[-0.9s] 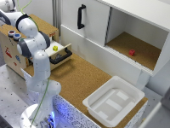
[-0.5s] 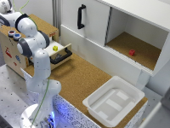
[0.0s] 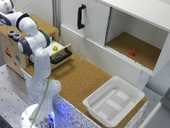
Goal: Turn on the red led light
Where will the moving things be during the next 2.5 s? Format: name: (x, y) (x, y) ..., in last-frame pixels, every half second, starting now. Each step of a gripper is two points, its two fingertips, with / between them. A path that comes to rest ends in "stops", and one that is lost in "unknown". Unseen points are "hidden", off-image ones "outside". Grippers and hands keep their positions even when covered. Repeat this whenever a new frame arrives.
gripper: (9, 25)/(6, 25) (9, 26)/(9, 26) (10, 28)/(10, 28) (8, 26)/(8, 26) (9, 27)/(9, 27) (10, 28)/(10, 28)

